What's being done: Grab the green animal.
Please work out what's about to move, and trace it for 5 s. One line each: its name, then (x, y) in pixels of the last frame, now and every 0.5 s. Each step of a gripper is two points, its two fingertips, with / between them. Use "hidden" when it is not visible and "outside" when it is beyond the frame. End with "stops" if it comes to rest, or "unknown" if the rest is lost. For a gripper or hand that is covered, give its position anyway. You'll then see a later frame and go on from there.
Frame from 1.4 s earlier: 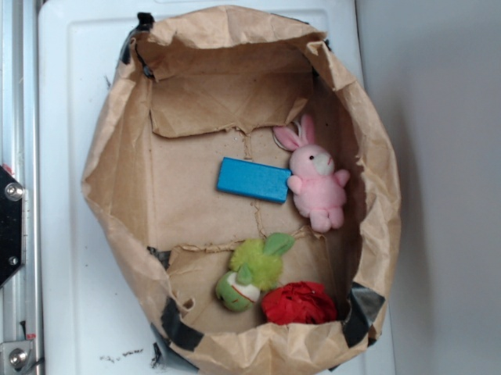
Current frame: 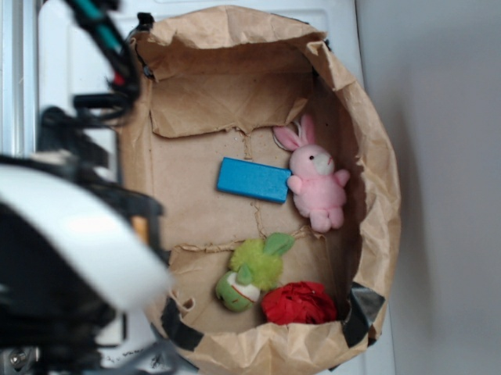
green plush animal: (252, 272) hidden hidden (252, 272) (252, 272) (252, 272) hidden hidden hidden (250, 284) (250, 284)
red crumpled paper ball: (299, 305) (299, 305) hidden (299, 305) (299, 305) (299, 306) (301, 308) (310, 302) (312, 300) (312, 300) (329, 295)
black robot gripper: (110, 223)/(102, 309) (229, 228)/(224, 317) (297, 215)/(286, 301) (210, 209)/(190, 287) (184, 199)/(160, 277) (233, 221)/(214, 294) (243, 233)/(226, 302) (247, 256)/(222, 313) (223, 258)/(204, 314) (233, 242)/(223, 303) (297, 217)/(292, 285)

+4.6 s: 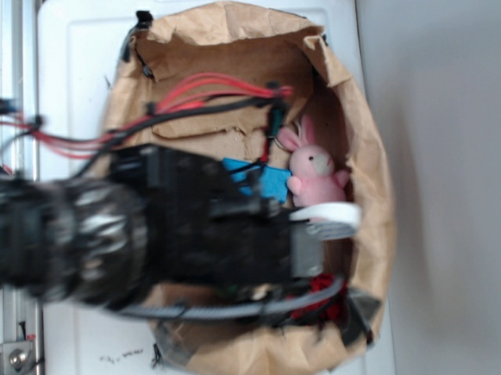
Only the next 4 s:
green plush animal: (250, 284) (250, 284) (250, 284) (248, 285) (245, 287) (244, 288) hidden hidden (240, 230)
red crumpled paper ball: (312, 300) (333, 294) (327, 295) (319, 295) stops
black robot gripper: (266, 230)/(258, 293) (305, 214)/(301, 283) (282, 207)/(282, 281) (229, 223)/(229, 295) (219, 242)/(214, 310) (239, 255)/(223, 320) (282, 258)/(262, 320) (257, 252)/(249, 297) (252, 205)/(252, 252)

